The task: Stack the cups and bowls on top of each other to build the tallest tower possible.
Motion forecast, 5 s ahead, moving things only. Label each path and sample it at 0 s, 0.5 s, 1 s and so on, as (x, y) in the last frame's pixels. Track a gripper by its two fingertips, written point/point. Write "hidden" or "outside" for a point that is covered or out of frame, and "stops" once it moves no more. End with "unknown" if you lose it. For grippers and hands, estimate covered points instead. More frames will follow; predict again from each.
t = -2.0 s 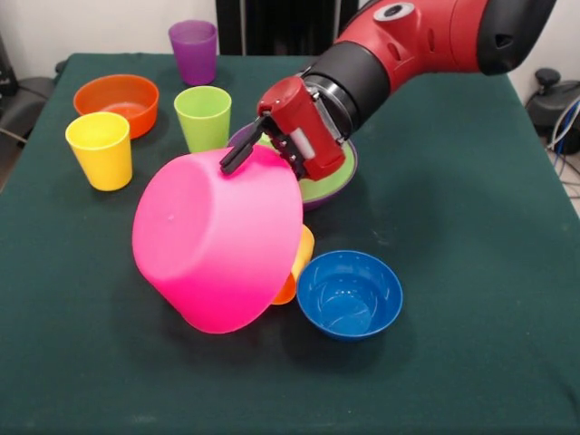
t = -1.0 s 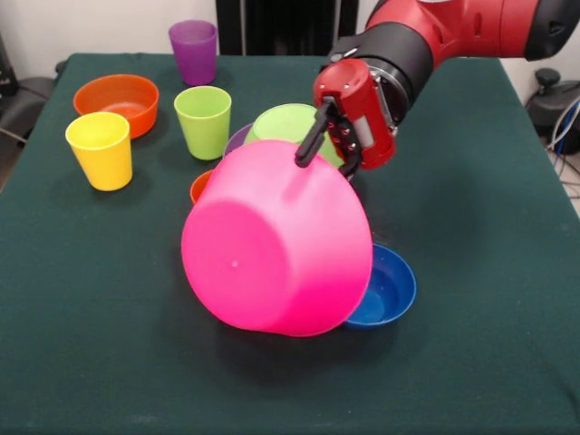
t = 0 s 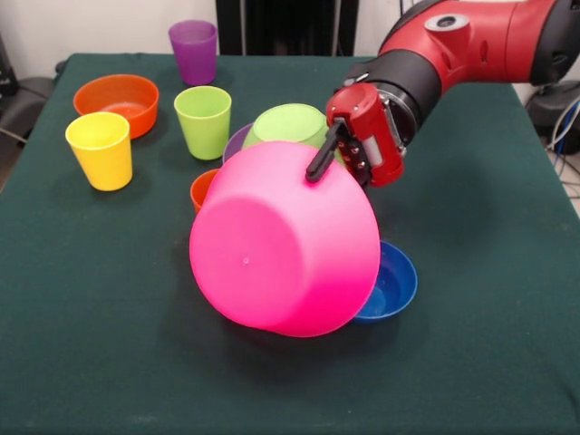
large pink bowl: (285, 239) (294, 242) (309, 250) (326, 275) (334, 290) (329, 298) (303, 328) (286, 340) stops
gripper: (331, 217)/(316, 186) (353, 220)/(335, 191) (381, 231)/(361, 206) (414, 248)/(392, 230) (441, 257)/(418, 251) (424, 241)/(393, 237) (346, 247)/(311, 238) (312, 246)/(277, 235) (355, 245)/(320, 234) (355, 241)/(326, 229) (350, 242)/(329, 228)

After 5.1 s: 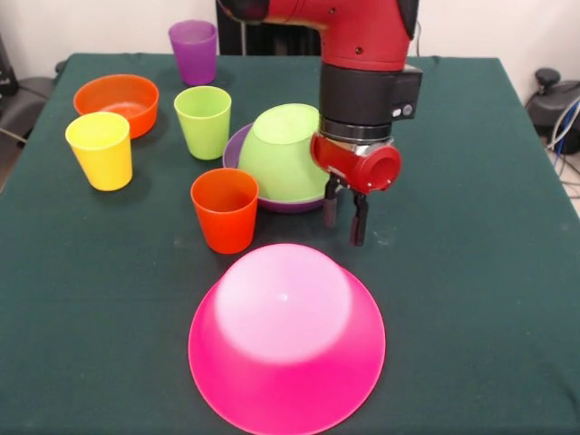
gripper: (351, 242)/(331, 228) (360, 233)/(343, 218) (347, 220)/(332, 204) (305, 212)/(294, 197) (256, 198)/(251, 183) (236, 173)/(232, 157) (243, 154)/(235, 139) (239, 152)/(231, 138) (204, 154)/(188, 142) (216, 162)/(193, 155) (248, 173)/(222, 171)

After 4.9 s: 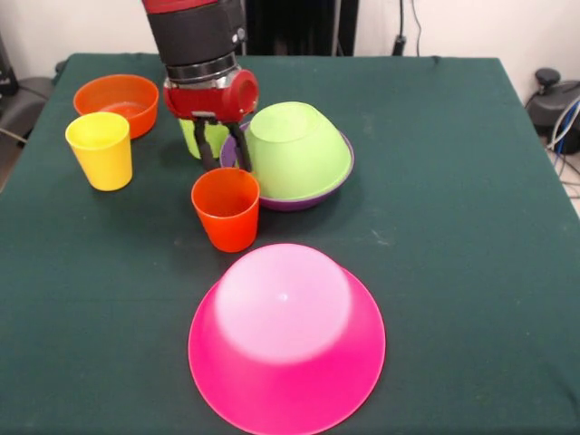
dark orange cup: (227, 208) (233, 209) (233, 209) (231, 209) (217, 210) (198, 211) (156, 234) (154, 225) (152, 209) (151, 190) (151, 188)
green bowl: (293, 152) (291, 148) (286, 146) (286, 149) (286, 149) (285, 149) (289, 144) (280, 136) (282, 134) stops
purple bowl: (287, 162) (285, 158) (281, 156) (281, 159) (281, 159) (281, 159) (284, 153) (276, 147) stops
green cup: (204, 122) (204, 122) (204, 122) (204, 122) (204, 122) (204, 122) (204, 122) (190, 123) stops
gripper: (240, 170)/(214, 168) (268, 180)/(241, 181) (271, 183)/(243, 183) (265, 182)/(237, 182) (244, 178)/(216, 178) (211, 175)/(185, 174) (233, 182)/(208, 184) (253, 183)/(228, 186) (262, 179)/(236, 183) (261, 172)/(235, 175) (248, 134)/(218, 137)

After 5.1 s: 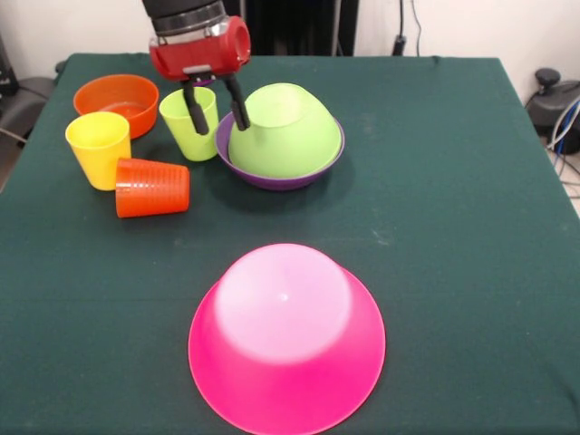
gripper: (241, 128)/(211, 131) (238, 127)/(207, 130) (261, 137)/(230, 141) (257, 139)/(227, 143) (240, 136)/(209, 140) (249, 149)/(217, 158) (267, 157)/(236, 169) (270, 159)/(239, 170) (262, 164)/(231, 175) (250, 172)/(218, 182) (259, 178)/(228, 189)

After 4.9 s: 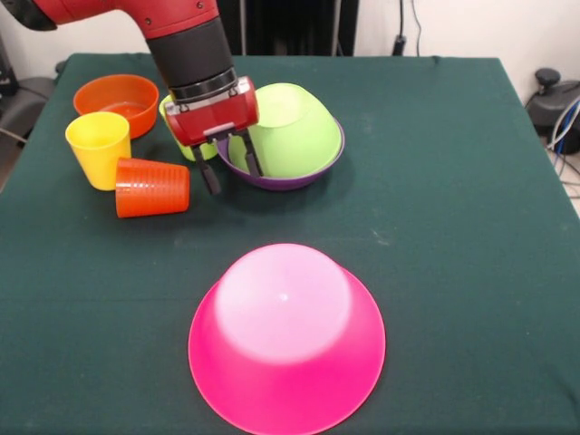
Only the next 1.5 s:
gripper: (254, 176)/(222, 187) (270, 179)/(239, 190) (266, 179)/(235, 190) (257, 175)/(226, 185)

